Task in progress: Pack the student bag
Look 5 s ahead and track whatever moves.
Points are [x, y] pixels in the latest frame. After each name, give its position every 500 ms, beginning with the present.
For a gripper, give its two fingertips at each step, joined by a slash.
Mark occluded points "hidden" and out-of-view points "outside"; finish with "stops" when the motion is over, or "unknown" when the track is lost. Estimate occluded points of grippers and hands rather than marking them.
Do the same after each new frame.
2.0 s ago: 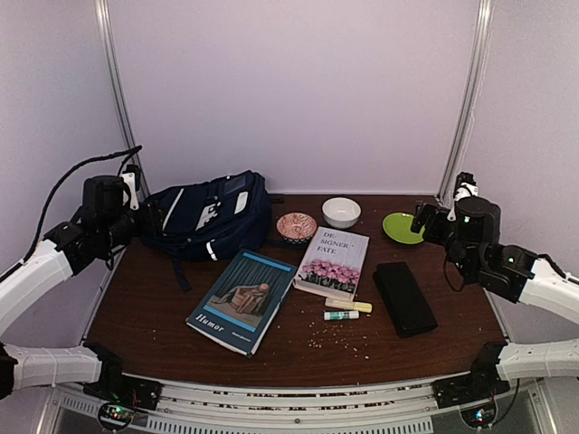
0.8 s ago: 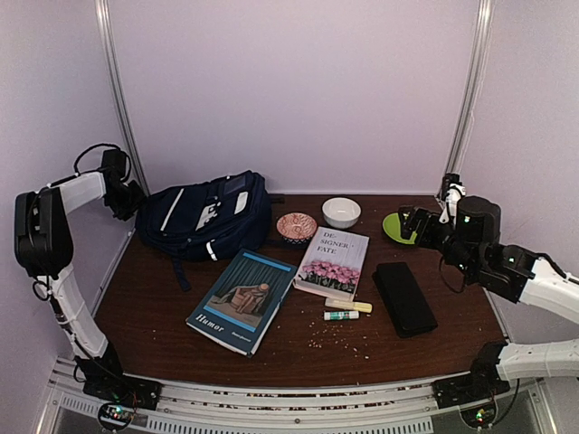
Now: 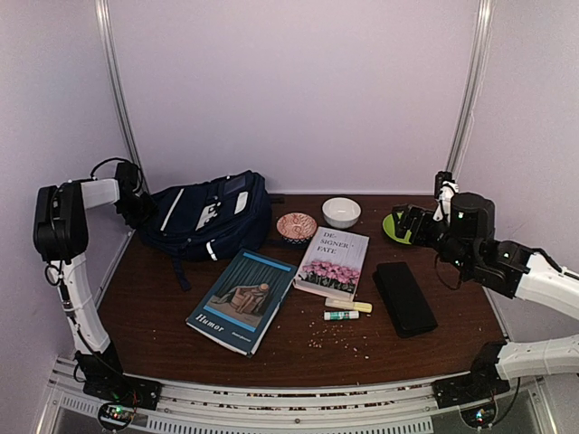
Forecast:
navy blue backpack: [206, 217] [206, 217] [202, 218] [177, 212] [179, 225] [202, 247] [202, 252] [200, 252] [200, 252] [200, 252] [228, 244]
left gripper: [147, 208]/[152, 213] [150, 210]/[152, 213] [144, 199]/[146, 203] [129, 169]/[131, 172] [137, 179]/[138, 183] [159, 237]/[161, 241] [150, 234]/[157, 250] [122, 244]/[124, 258] [110, 263]/[112, 276] [109, 264]/[111, 277] [117, 261]/[119, 273]
right gripper: [398, 236]/[394, 209] [397, 236]/[394, 208] [399, 233]/[396, 206] [401, 231]/[396, 203] [385, 231]/[375, 207] [308, 245]/[297, 228] [281, 247]/[270, 232] [254, 258]/[244, 241] [248, 275]/[242, 263] [245, 269]/[243, 265] [270, 228]/[269, 224]

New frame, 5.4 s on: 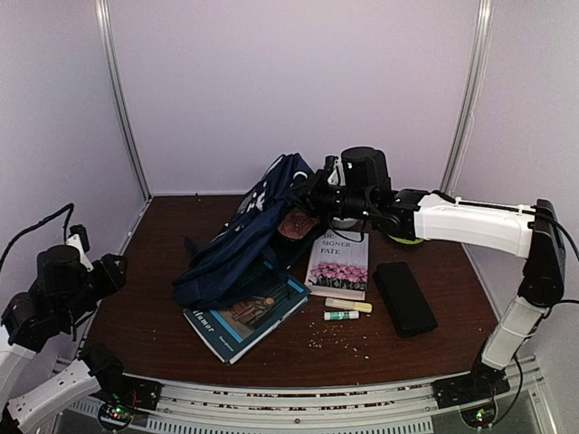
navy blue backpack: [250, 238] [252, 242] [252, 242] [263, 251] [268, 254] [267, 254] [266, 254] [264, 251] [273, 243] [302, 243] [308, 247]
white and green glue stick: [341, 316] [341, 316] [341, 316] [342, 317] [342, 322] [343, 326] stops
left gripper: [123, 259]/[126, 269] [181, 248]/[187, 254] [215, 259]/[211, 270] [200, 246]/[203, 255] [175, 243]/[181, 250] [155, 251]/[160, 258] [144, 260]/[149, 267] [140, 261]/[145, 267] [143, 255]/[148, 261] [181, 239]/[188, 246] [220, 233]/[229, 243]
right gripper: [289, 197]/[289, 193] [301, 212]/[300, 208] [303, 210]/[302, 206] [323, 215]/[318, 206] [302, 265]/[295, 251] [273, 301]/[265, 288] [263, 301]/[256, 291] [261, 298]/[258, 293] [287, 262]/[285, 258] [353, 249]/[352, 245] [369, 255]/[368, 252]

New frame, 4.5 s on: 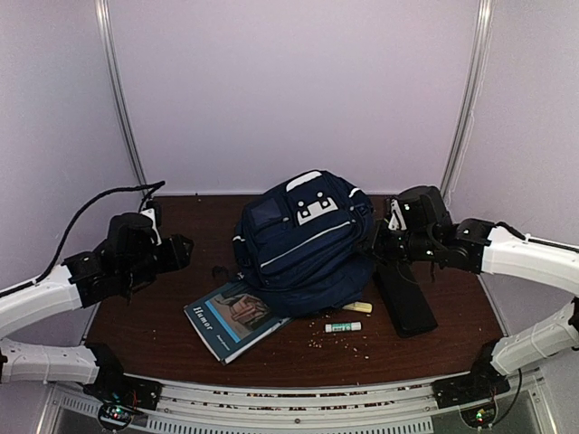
navy blue backpack: [306, 244] [308, 247] [308, 247] [308, 244] [293, 229] [247, 214] [232, 241] [241, 254] [243, 257] [242, 261] [240, 261]
left gripper: [185, 238]/[193, 245] [223, 232]/[232, 243] [237, 241]/[240, 252] [241, 242]/[242, 245] [217, 222]/[218, 226] [167, 213]/[169, 217] [162, 249]/[164, 253] [178, 269]/[179, 273] [183, 268]/[184, 271] [193, 282]/[195, 286] [190, 296]/[192, 300]
right gripper: [360, 250]/[359, 247] [370, 256]/[369, 252] [370, 256]/[369, 252] [369, 250]/[368, 246] [357, 214]/[356, 210] [315, 183]/[314, 180] [296, 204]/[296, 199] [309, 221]/[309, 208] [304, 244]/[297, 224] [264, 319]/[263, 301] [254, 326]/[253, 309]

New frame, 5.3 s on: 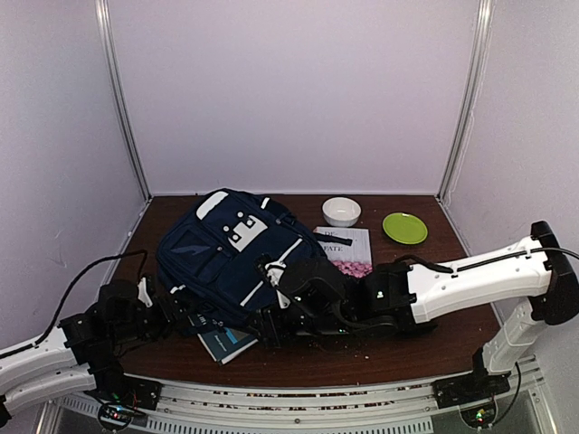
navy blue backpack: [239, 261] [240, 262] [236, 250] [233, 235] [239, 230] [242, 226] stops
left gripper: [188, 306]/[190, 309] [192, 308]/[194, 312] [180, 276]/[182, 280] [191, 247]/[193, 250] [203, 239]/[205, 243] [211, 235]/[212, 239] stops
right gripper: [246, 332]/[246, 315] [240, 335]/[242, 319] [234, 330]/[234, 317] [226, 309]/[223, 296] [226, 304]/[225, 289] [228, 297]/[229, 278] [230, 290]/[232, 266] [230, 285]/[232, 264] [230, 278]/[232, 263] [235, 275]/[237, 264] [240, 274]/[242, 265]

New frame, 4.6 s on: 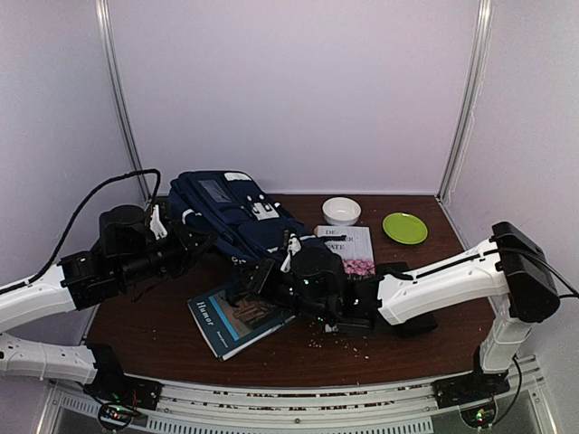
navy blue backpack: [243, 225] [243, 225] [243, 224] [242, 220] [242, 218] [243, 218] [243, 219] [244, 223] [245, 231] [244, 243] [241, 258]
left gripper: [213, 235]/[214, 239] [213, 236]/[214, 239] [214, 235]/[215, 238] [217, 229]/[218, 232] [216, 226]/[217, 230] [218, 226]/[219, 230] [219, 228]/[220, 232] [216, 231]/[217, 234] [209, 238]/[210, 242] [199, 251]/[200, 254] [187, 281]/[188, 284]
right gripper: [237, 274]/[239, 264] [242, 273]/[243, 265] [245, 271]/[246, 263] [247, 265]/[248, 256] [244, 258]/[246, 251] [243, 253]/[244, 250] [245, 256]/[247, 253] [258, 264]/[259, 260] [284, 278]/[285, 274] [313, 296]/[314, 291] [322, 309]/[324, 304]

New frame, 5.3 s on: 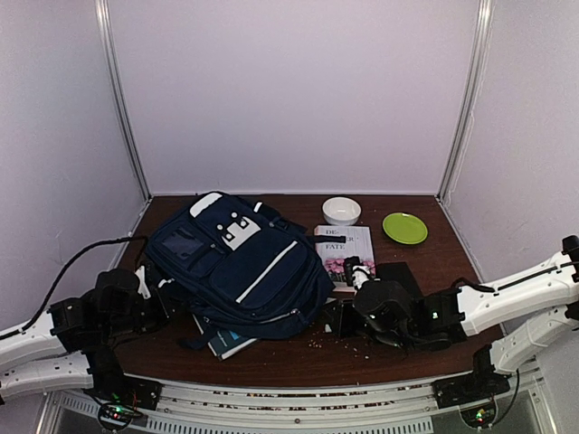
left gripper: [181, 304]/[182, 307] [176, 306]/[178, 312] [168, 295]/[171, 306] [165, 283]/[168, 295] [180, 276]/[182, 289] [269, 295]/[259, 305] [288, 308]/[274, 317] [288, 320]/[276, 327] [288, 320]/[280, 325] stops
right gripper: [319, 315]/[321, 308] [289, 324]/[289, 319] [286, 328]/[286, 323] [283, 328]/[283, 324] [288, 326]/[288, 322] [301, 324]/[301, 320] [307, 324]/[307, 320] [310, 324]/[310, 320] stops

